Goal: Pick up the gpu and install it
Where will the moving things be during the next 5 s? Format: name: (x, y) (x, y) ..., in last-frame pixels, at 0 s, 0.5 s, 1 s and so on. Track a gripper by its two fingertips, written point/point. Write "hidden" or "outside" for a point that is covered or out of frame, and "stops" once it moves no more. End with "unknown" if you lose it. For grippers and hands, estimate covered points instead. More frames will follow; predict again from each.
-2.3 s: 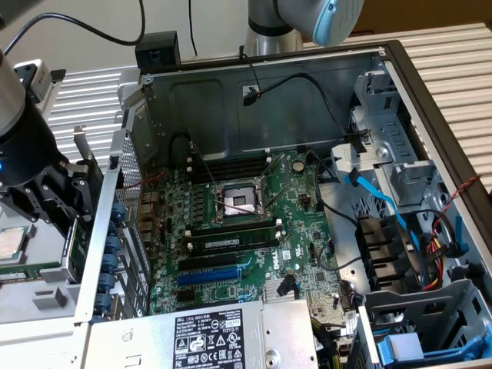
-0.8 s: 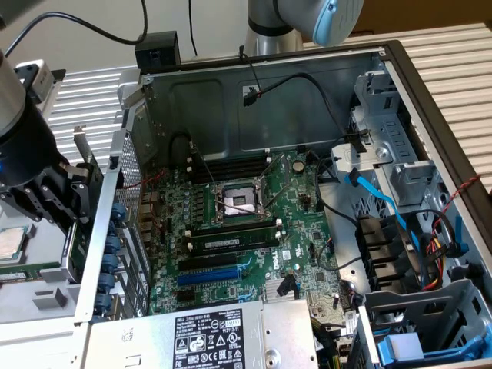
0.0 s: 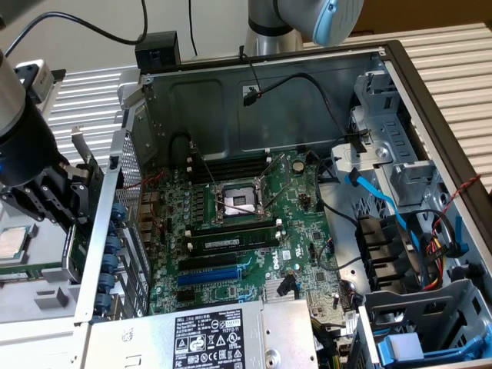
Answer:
green graphics card with black fan: (82, 215) (82, 215) (82, 215) (82, 215) (82, 211) (80, 206) (77, 199) stops
black two-finger gripper: (73, 237)/(86, 234) (73, 237)/(86, 234) (73, 237)/(86, 234) (73, 236)/(86, 234) (71, 232)/(84, 230) (68, 226)/(82, 224) (64, 219)/(79, 217) (61, 212)/(76, 210) (61, 213)/(76, 211) (62, 215)/(77, 213) (62, 216)/(78, 215)

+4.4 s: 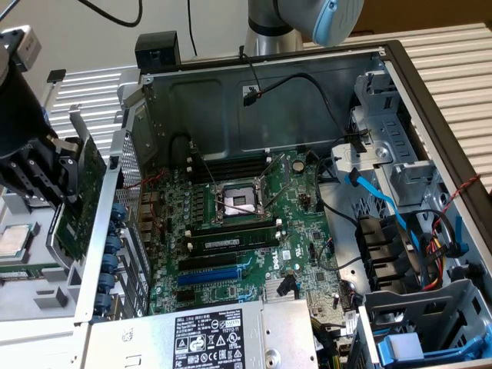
green graphics card with black fan: (75, 194) (76, 196) (77, 197) (76, 195) (75, 192) (72, 186) (66, 174) (63, 167) (58, 157) (51, 141) (44, 125)
black two-finger gripper: (61, 214)/(77, 213) (62, 216)/(78, 215) (63, 217)/(78, 216) (62, 215)/(77, 214) (60, 212)/(76, 212) (57, 206)/(72, 205) (48, 194)/(66, 194) (45, 188)/(63, 187) (39, 177)/(58, 176) (32, 161)/(51, 160) (24, 144)/(44, 143)

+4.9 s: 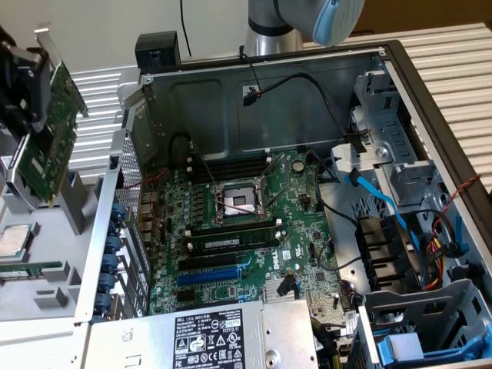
green graphics card with black fan: (45, 128) (37, 109) (28, 90) (21, 74) (22, 73) (26, 75) (33, 65) (37, 60) stops
black two-finger gripper: (25, 148)/(45, 147) (16, 128)/(36, 127) (7, 108)/(27, 107) (0, 92)/(20, 91) (0, 90)/(21, 90) (1, 91)/(25, 91) (8, 81)/(32, 81) (12, 74)/(37, 74) stops

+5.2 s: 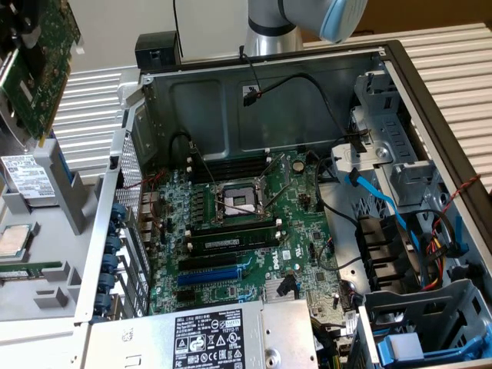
green graphics card with black fan: (34, 58) (36, 56) (49, 55) (65, 55) (80, 55) (96, 56) (111, 58) (126, 60) (140, 61) (150, 62) (152, 63)
black two-finger gripper: (10, 72)/(35, 72) (13, 70)/(38, 70) (27, 68)/(52, 68) (44, 67)/(69, 67) (61, 66)/(86, 66) (78, 67)/(102, 67) (93, 68)/(118, 68) (109, 68)/(133, 68) (124, 69)/(148, 69) (134, 71)/(158, 71) (137, 72)/(160, 72)

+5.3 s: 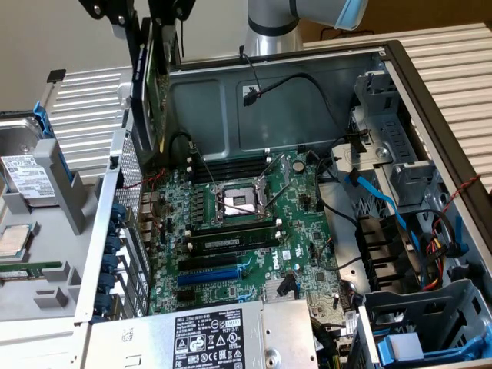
green graphics card with black fan: (152, 63) (152, 64) (151, 65) (151, 66) (151, 67) (151, 68) (150, 70) (149, 72) (148, 73) stops
black two-finger gripper: (137, 72)/(161, 72) (138, 74)/(161, 72) (137, 76)/(160, 73) (137, 78)/(160, 73) (137, 79)/(159, 72) (137, 81)/(158, 72) (137, 83)/(158, 72) (137, 85)/(157, 72) (138, 86)/(157, 72) stops

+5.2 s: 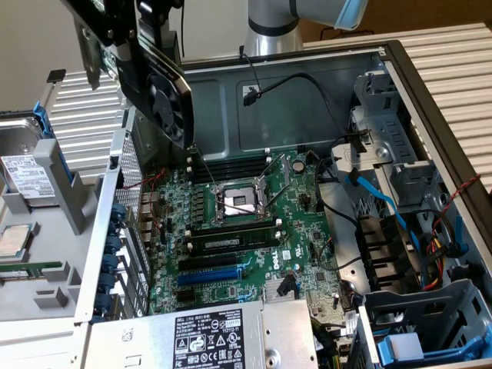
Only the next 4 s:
black two-finger gripper: (141, 89)/(157, 73) (143, 90)/(157, 74) (144, 91)/(158, 74) (145, 91)/(158, 74) (147, 92)/(158, 75) (150, 93)/(159, 75) (153, 93)/(160, 76) (155, 94)/(161, 76) (157, 94)/(161, 77)

